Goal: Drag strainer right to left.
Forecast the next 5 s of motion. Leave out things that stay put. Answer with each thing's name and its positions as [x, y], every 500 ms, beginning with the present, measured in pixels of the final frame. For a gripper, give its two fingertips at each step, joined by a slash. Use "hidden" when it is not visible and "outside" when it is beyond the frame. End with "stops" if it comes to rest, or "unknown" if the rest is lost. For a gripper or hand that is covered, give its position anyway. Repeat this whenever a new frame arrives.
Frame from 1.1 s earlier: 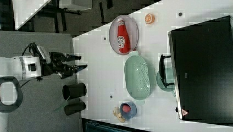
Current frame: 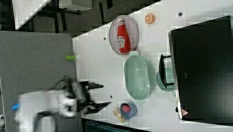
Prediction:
green oval strainer: [138, 78] [137, 78] [137, 78] [136, 77] [133, 76] [128, 75] [122, 75] [116, 77] [109, 76] [102, 76] [98, 77]
black robot gripper: [104, 86]/[111, 102] [118, 82]/[123, 97] [131, 78]/[134, 92] [137, 75]/[139, 89] [133, 72]/[134, 86] [126, 71]/[128, 84] [121, 71]/[122, 84] [116, 72]/[118, 85] [110, 73]/[111, 85] [103, 74]/[104, 85] [99, 75]/[100, 87]

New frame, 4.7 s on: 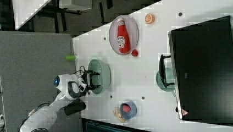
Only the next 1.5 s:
black robot gripper: [100, 74]/[101, 85] [99, 76]/[99, 88] [97, 78]/[98, 90] [96, 79]/[97, 91]

